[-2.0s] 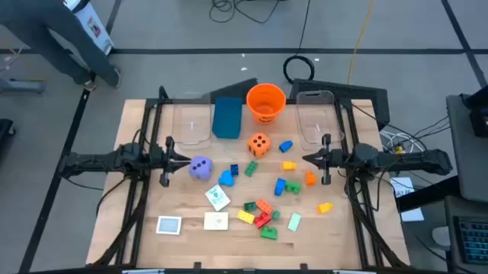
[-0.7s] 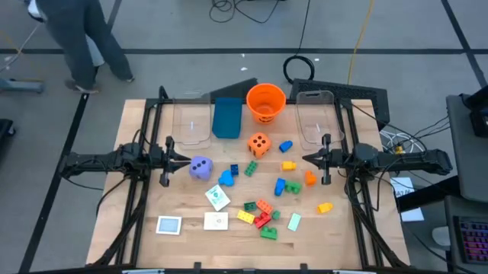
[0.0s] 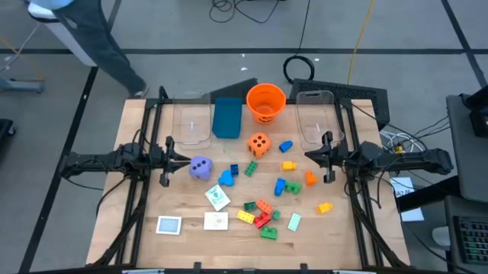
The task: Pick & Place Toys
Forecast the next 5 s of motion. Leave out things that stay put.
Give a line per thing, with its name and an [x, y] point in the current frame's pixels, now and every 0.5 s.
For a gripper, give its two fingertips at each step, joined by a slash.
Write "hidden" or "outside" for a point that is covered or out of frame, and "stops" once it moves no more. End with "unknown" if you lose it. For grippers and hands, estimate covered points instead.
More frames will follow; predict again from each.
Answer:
robot's left gripper: [192, 161]/[192, 164] [192, 159]/[192, 162] [191, 151]/[191, 154] [167, 136]/[167, 139] [208, 133]/[208, 137] [230, 140]/[231, 143] [234, 135]/[234, 139] [231, 127]/[232, 136] [232, 127]/[232, 140] [232, 131]/[232, 142] [232, 138]/[232, 138]
robot's right gripper: [305, 153]/[305, 153] [303, 131]/[303, 131] [269, 128]/[269, 128] [265, 124]/[265, 124] [249, 132]/[249, 132] stops

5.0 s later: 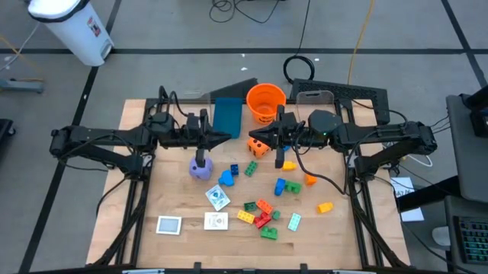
robot's left gripper: [232, 138]/[232, 138] [232, 139]/[232, 140] [222, 141]/[222, 141] [205, 159]/[205, 167] [201, 158]/[197, 176] [204, 155]/[201, 173] [203, 156]/[203, 173] [204, 152]/[201, 172] [210, 156]/[204, 176] [203, 157]/[197, 175] [205, 154]/[200, 173]
robot's right gripper: [249, 134]/[249, 134] [249, 134]/[249, 134] [249, 134]/[249, 134] [251, 145]/[252, 138] [261, 159]/[263, 143] [263, 160]/[265, 143] [264, 160]/[264, 143] [263, 157]/[265, 140] [264, 159]/[267, 143] [265, 163]/[268, 147] [265, 162]/[268, 147]

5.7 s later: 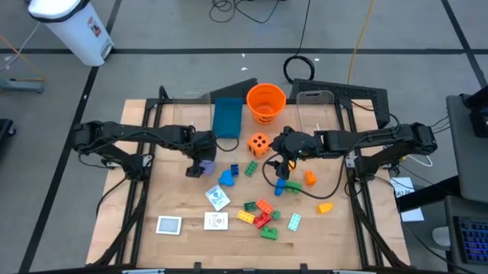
purple foam die: [203, 165] [204, 165] [206, 167] [208, 170] [210, 172] [211, 172] [212, 173] stops
robot's left gripper: [205, 155]/[202, 173] [203, 154]/[203, 172] [207, 153]/[209, 171] [207, 158]/[209, 177] [210, 158]/[211, 177] [209, 160]/[212, 179] [209, 161]/[212, 179] [207, 160]/[211, 178] [207, 161]/[210, 179] [209, 163]/[212, 181] [209, 165]/[211, 183]

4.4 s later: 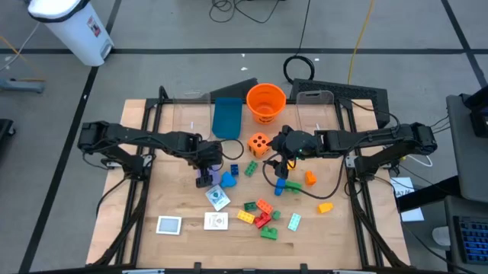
robot's left gripper: [209, 162]/[211, 180] [210, 165]/[212, 183] [209, 166]/[211, 184] [209, 166]/[211, 182] [209, 168]/[211, 182] [209, 169]/[211, 185] [209, 172]/[210, 183] [207, 174]/[207, 180] [203, 172]/[204, 175] [202, 175]/[202, 175] [202, 169]/[202, 170]

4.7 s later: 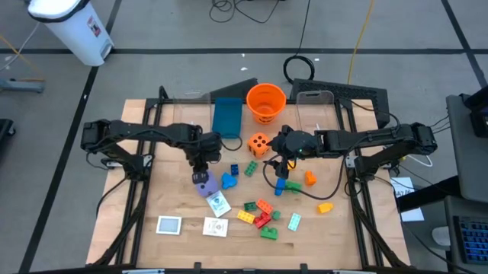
robot's left gripper: [203, 173]/[203, 174] [202, 167]/[203, 168] [195, 167]/[198, 177] [189, 176]/[195, 191] [188, 182]/[193, 196] [198, 177]/[204, 195] [201, 175]/[207, 193] [200, 173]/[207, 190] [199, 173]/[205, 191] [203, 168]/[209, 185] [196, 164]/[203, 182]

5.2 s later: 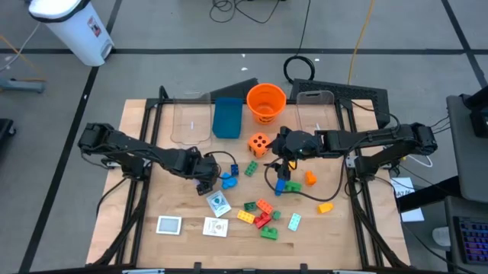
purple foam die: [205, 179] [205, 179] [206, 178] [206, 178] [205, 173] [204, 168] [200, 151] [192, 121] [189, 110] stops
robot's left gripper: [196, 164]/[203, 182] [197, 167]/[203, 179] [198, 167]/[203, 178] [201, 169]/[203, 175] [200, 164]/[203, 170] [201, 159]/[203, 163] [202, 144]/[203, 146] [187, 106]/[189, 107] [186, 102]/[189, 103] stops

